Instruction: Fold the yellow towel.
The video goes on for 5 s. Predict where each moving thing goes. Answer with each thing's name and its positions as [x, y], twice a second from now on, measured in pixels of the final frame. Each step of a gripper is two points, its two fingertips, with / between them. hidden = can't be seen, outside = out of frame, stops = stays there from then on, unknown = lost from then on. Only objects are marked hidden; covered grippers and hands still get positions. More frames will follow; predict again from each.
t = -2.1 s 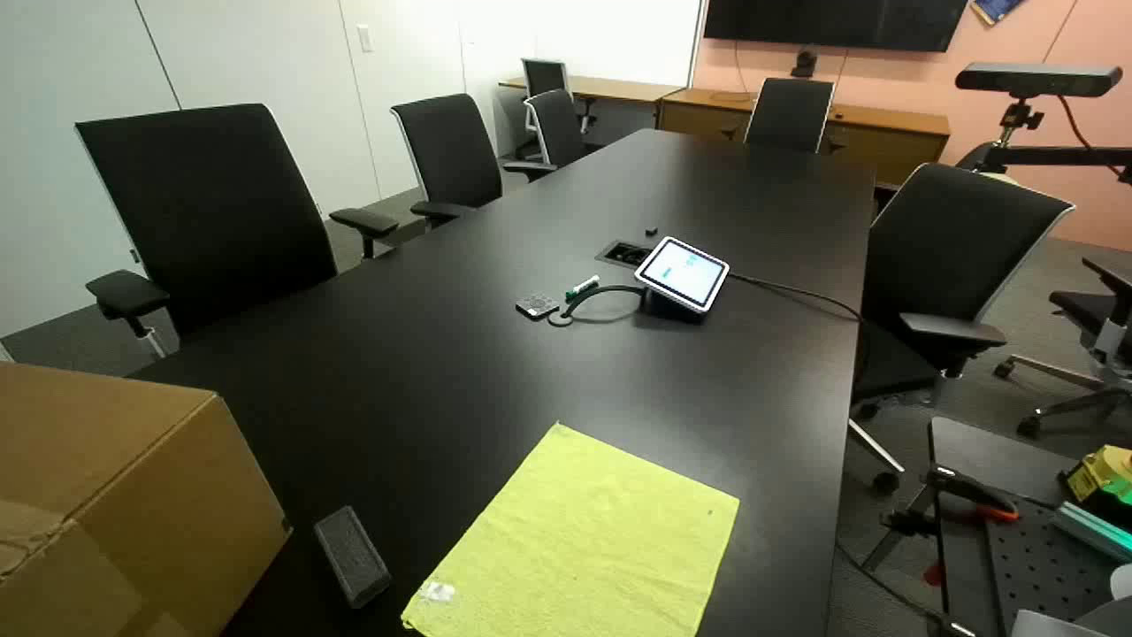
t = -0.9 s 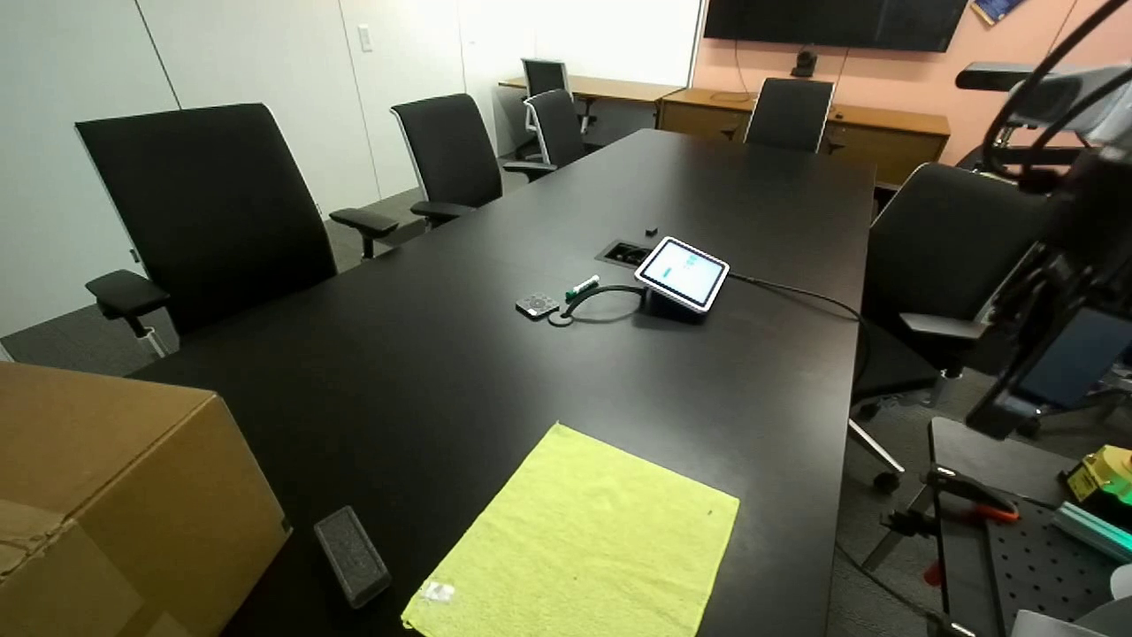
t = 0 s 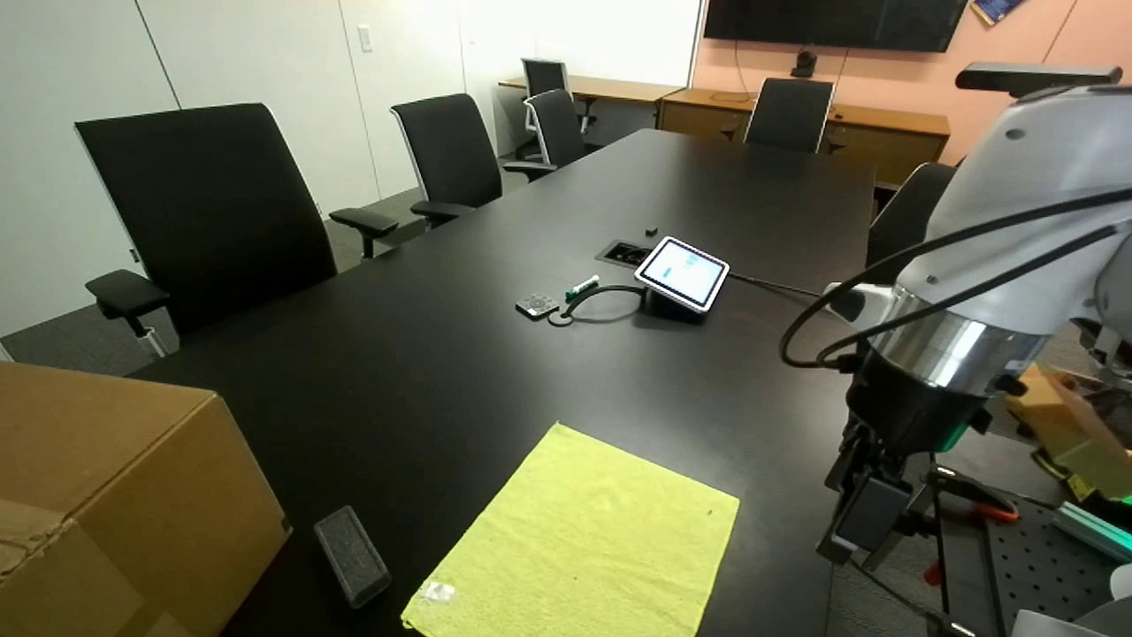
gripper: [832, 489]/[827, 552] [817, 527]/[793, 576] [806, 545]/[774, 591] [785, 532]/[747, 574] [751, 510]/[707, 545] [743, 503]/[697, 532] [745, 494]/[698, 520] stops

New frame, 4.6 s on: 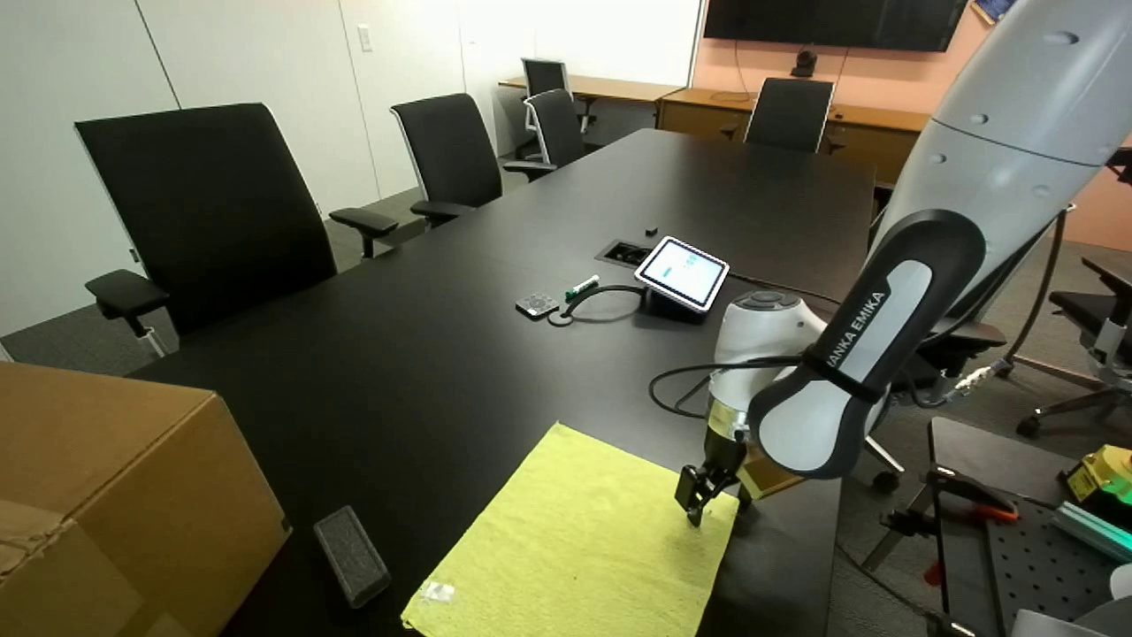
yellow towel: [584, 559] [590, 557] [597, 555] [608, 552] [628, 547] [637, 544] [626, 543] [608, 539] [596, 531] [591, 522] [591, 522]
gripper: [741, 501]/[695, 521] [740, 502]/[696, 521] [732, 510]/[707, 521] [748, 516]/[731, 523] [778, 522]/[774, 523] [777, 507]/[774, 508] [732, 477]/[729, 478] [680, 453]/[677, 454] [654, 435]/[651, 435] [626, 411]/[623, 412] [637, 414]/[606, 421]

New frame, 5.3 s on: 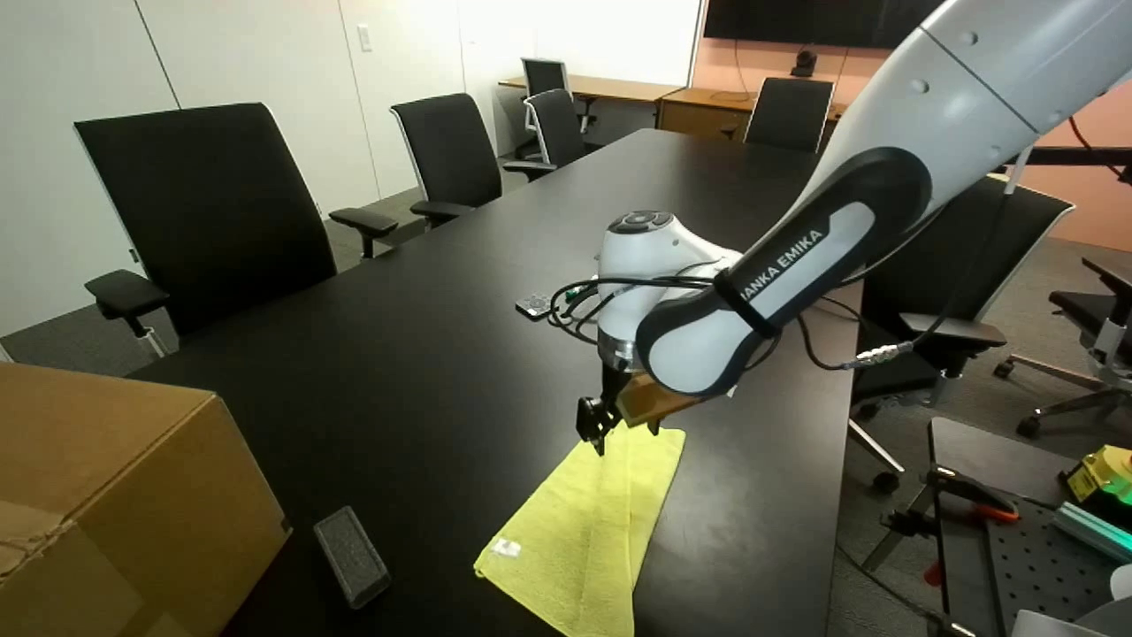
gripper: [650, 431]/[602, 449] [662, 512]/[619, 565] [658, 587]/outside [633, 595]/outside [614, 590]/outside [624, 591]/outside [628, 593]/outside [624, 592]/outside [615, 590]/outside [608, 579]/outside [601, 585]/[614, 635]

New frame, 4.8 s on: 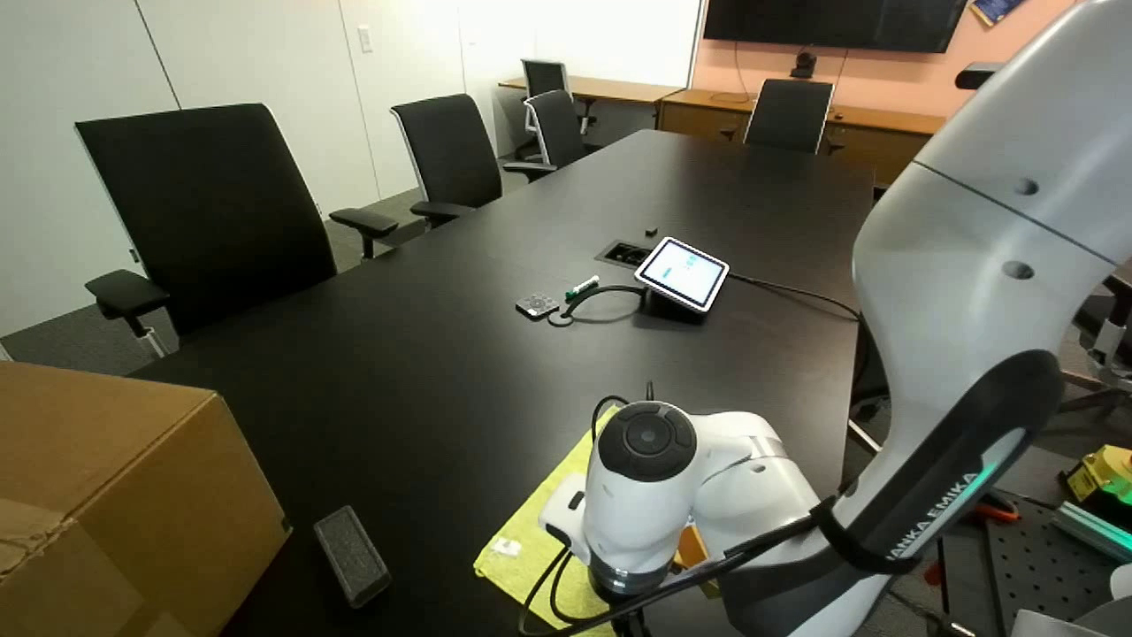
gripper: [604, 580]/outside [600, 582]/[614, 631] [610, 577]/[629, 635] [606, 580]/[619, 620] [599, 573]/[611, 613] [606, 571]/[622, 618] [599, 570]/[613, 615] [599, 584]/[602, 594] [595, 586]/[595, 588] [568, 566]/[569, 568] [522, 519]/[523, 521]

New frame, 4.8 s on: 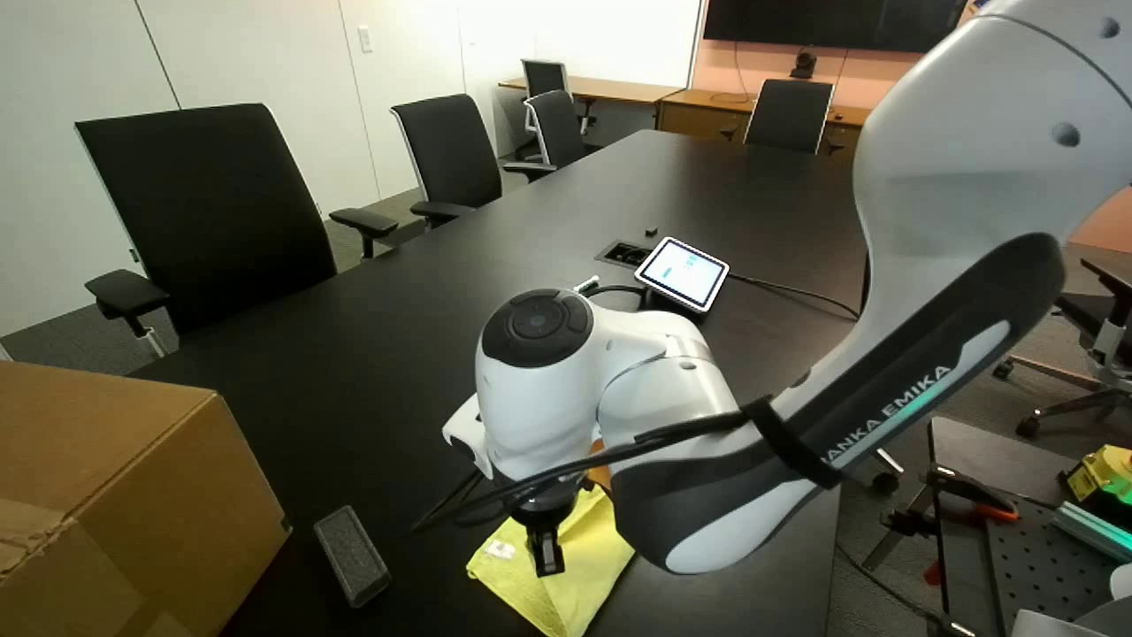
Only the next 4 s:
yellow towel: [578, 527] [568, 523] [558, 519] stops
gripper: [540, 539]/[540, 541] [507, 503]/[507, 505] [490, 509]/[490, 511] [468, 503]/[468, 507] [454, 491]/[448, 534] [513, 397]/[487, 453] [602, 377]/[556, 427] [716, 361]/[653, 408] [883, 345]/[820, 397]

